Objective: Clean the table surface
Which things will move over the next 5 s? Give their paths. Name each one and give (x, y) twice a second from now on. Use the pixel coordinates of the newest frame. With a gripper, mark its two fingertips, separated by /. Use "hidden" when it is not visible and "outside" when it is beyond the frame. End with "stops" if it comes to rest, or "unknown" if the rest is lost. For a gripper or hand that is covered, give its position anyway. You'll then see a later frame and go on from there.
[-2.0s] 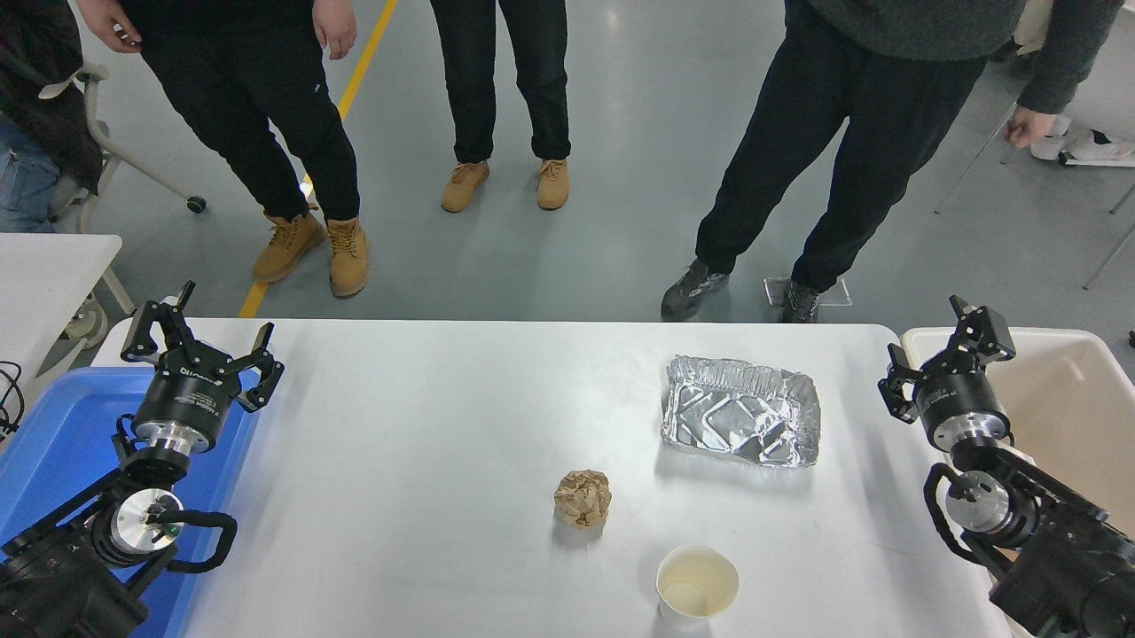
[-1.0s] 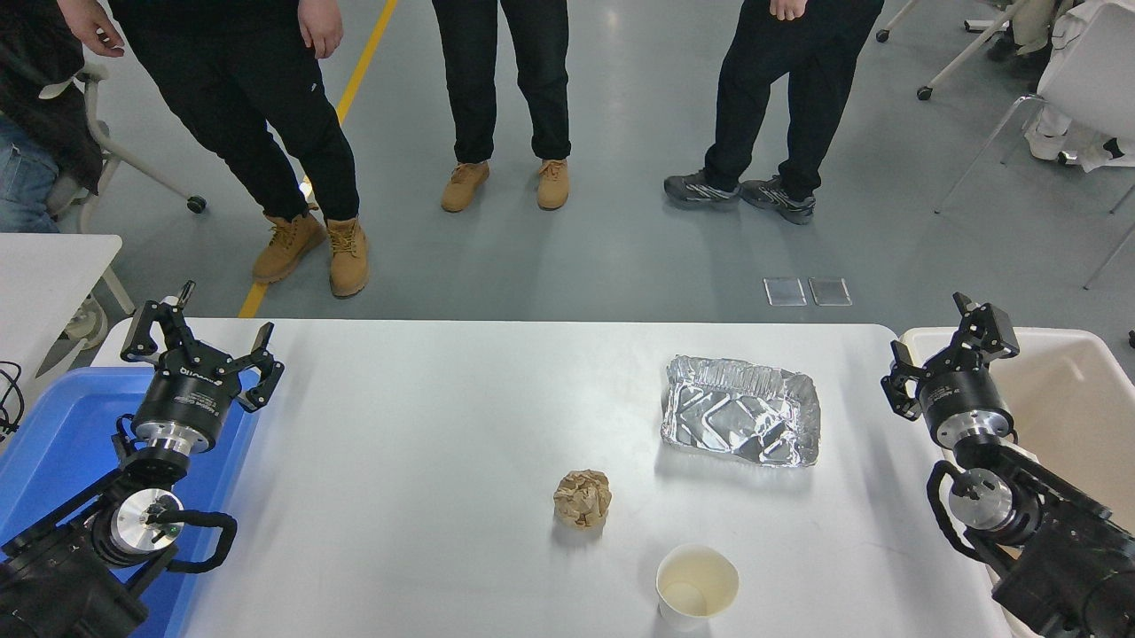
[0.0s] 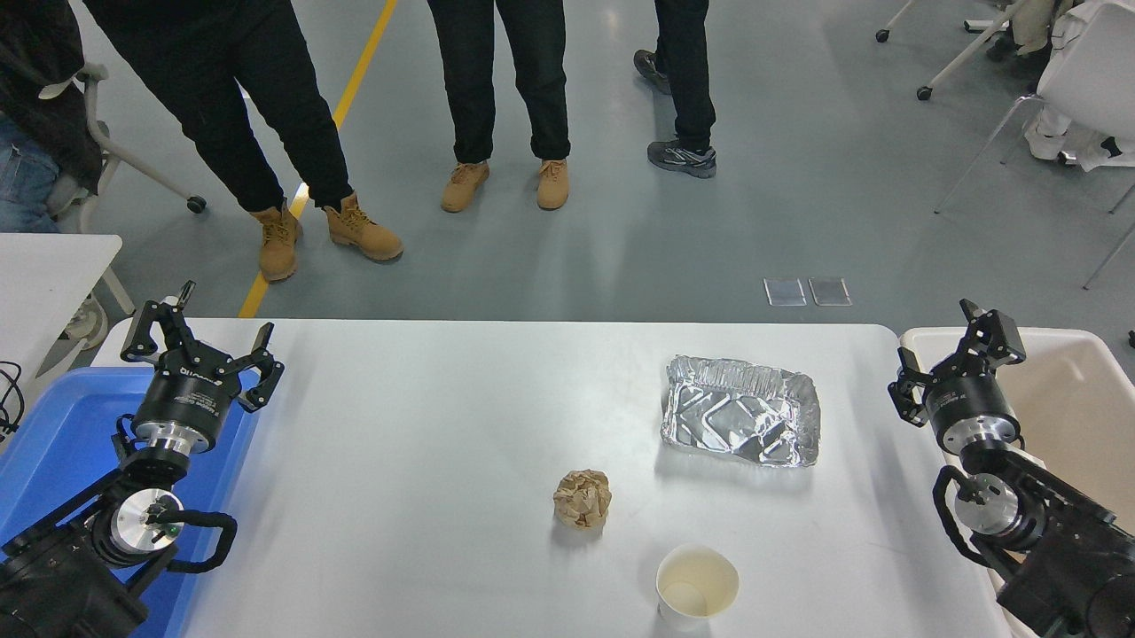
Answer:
robot's right gripper: (967, 299)/(909, 343) (957, 297)/(903, 343) (983, 250)/(937, 305) (971, 216)/(951, 278) (916, 264)/(936, 311) (908, 298)/(952, 330) (905, 372)/(960, 385) (880, 415)/(933, 409) (845, 451)/(894, 430) (894, 496)/(944, 469) (845, 480)/(898, 464)

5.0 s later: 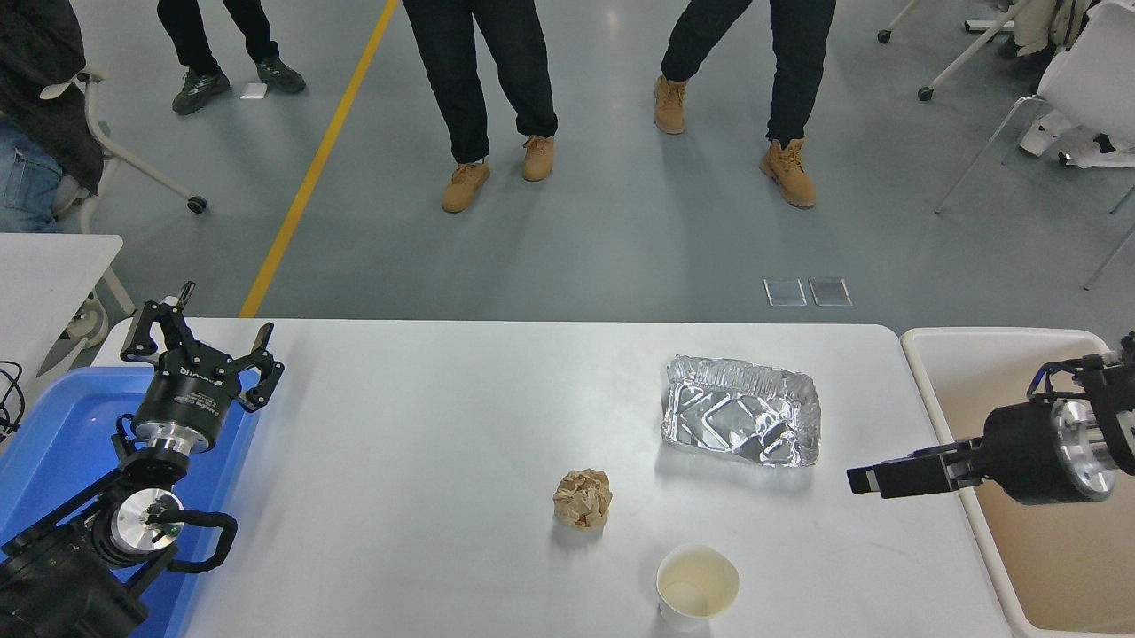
robot's right gripper: (842, 483)/(896, 468) (811, 511)/(866, 519) (754, 539)/(808, 561) (716, 550)/(772, 568) (711, 550)/(773, 551) (700, 569)/(763, 564) (687, 579)/(749, 569) (679, 581)/(740, 569) (682, 587)/(736, 577) (691, 593)/(727, 585) (704, 590)/(720, 586)

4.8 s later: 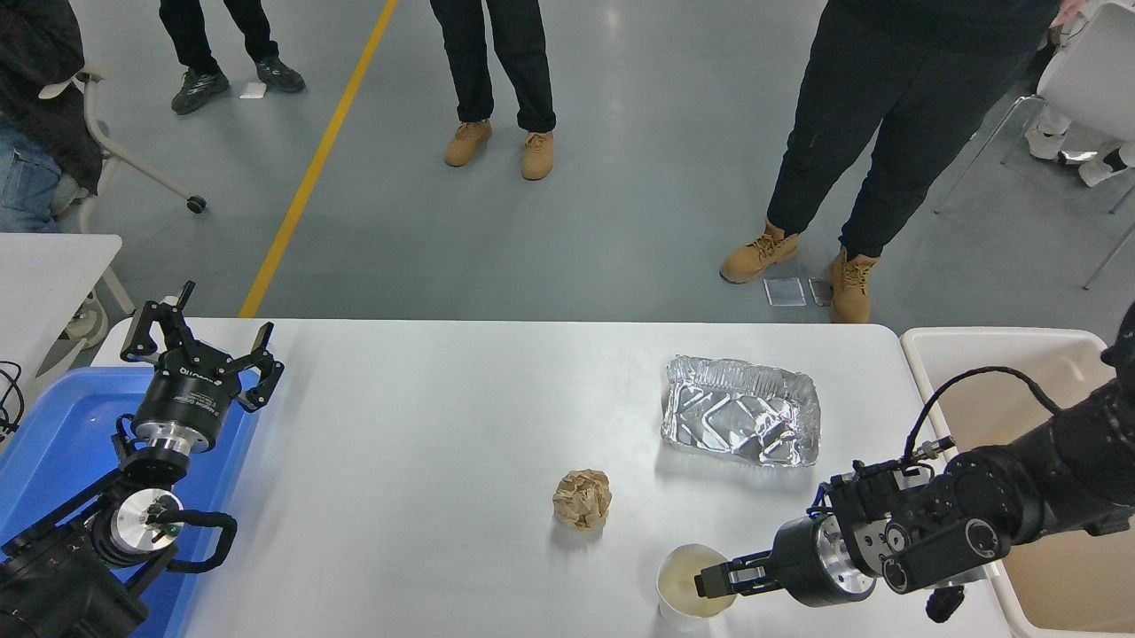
white paper cup: (695, 588) (704, 587) (702, 580) (704, 544) (731, 471) (749, 416) (783, 364) (868, 346) (968, 329) (1074, 321) (1123, 334)
robot's right gripper: (697, 590)/(720, 585) (713, 587)/(713, 587) (713, 586)/(713, 586) (717, 547)/(717, 547) (743, 478)/(743, 478) (767, 413)/(767, 413) (794, 370)/(794, 370) (888, 354)/(888, 354) (1003, 344)/(1003, 344) (1097, 330)/(1097, 330) outside

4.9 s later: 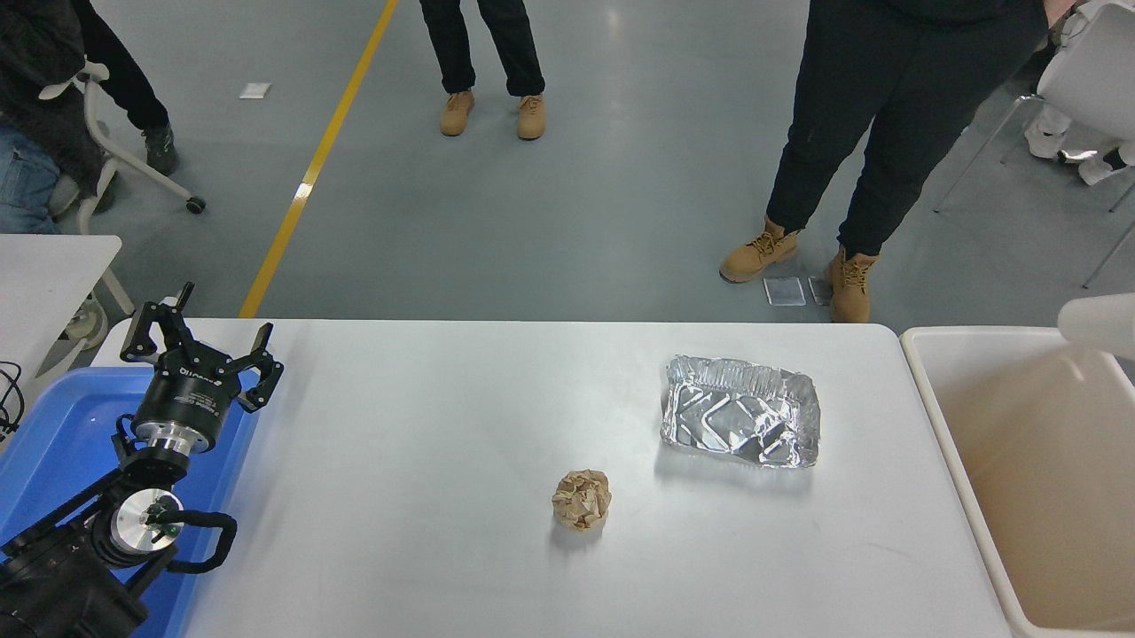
white paper cup: (1123, 326) (1126, 375) (1124, 421) (1102, 451) (1071, 456) (1056, 460) hidden hidden hidden hidden hidden
robot's right gripper: outside outside outside (1120, 469)/(1120, 469) (1083, 466)/(1083, 466) (1072, 463)/(1078, 465) (1062, 455)/(1104, 472) (1067, 420)/outside (1083, 346)/(1132, 397) (1097, 272)/(1112, 335) (1110, 206)/(1081, 276)

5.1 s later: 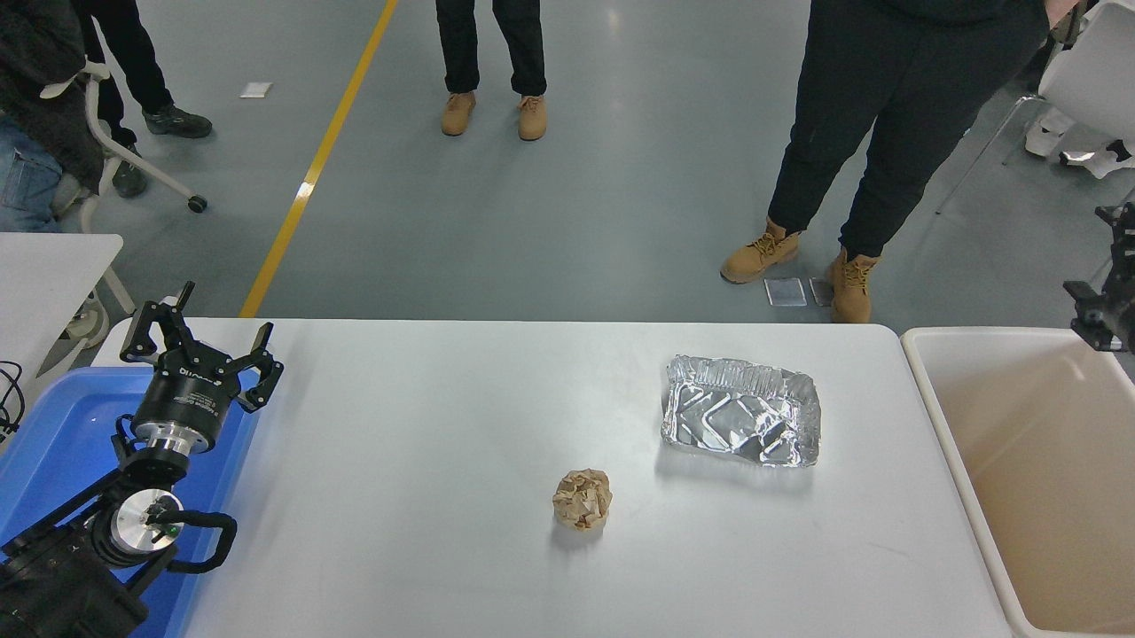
robot's right gripper: (1112, 197)/(1075, 266) (1085, 191)/(1029, 256) (1022, 225)/(970, 286) (986, 251)/(938, 308) (991, 243)/(946, 302) (968, 229)/(946, 292) (907, 275)/(934, 322) (876, 325)/(920, 351) (855, 366)/(902, 385) (817, 390)/(867, 397) (794, 400)/(841, 402)

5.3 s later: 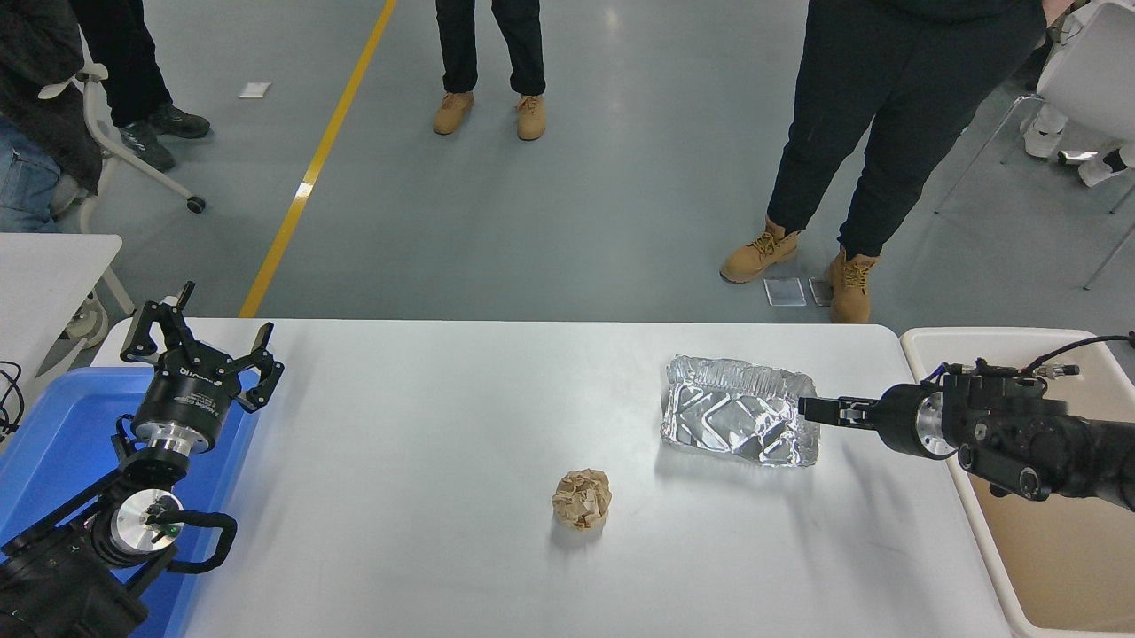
aluminum foil tray: (741, 411) (741, 411) (741, 411) (739, 410) (737, 420) (737, 436) (750, 421) (791, 380) (833, 338) (874, 305) (928, 308)
robot's right gripper: (795, 408)/(842, 410) (788, 418)/(833, 419) (774, 418)/(814, 418) (777, 423)/(801, 423) (787, 426)/(789, 426) (791, 431)/(791, 431) (800, 414)/(800, 414) (845, 379)/(845, 379) (896, 335)/(896, 335) (935, 302)/(935, 302) (996, 325)/(996, 325)

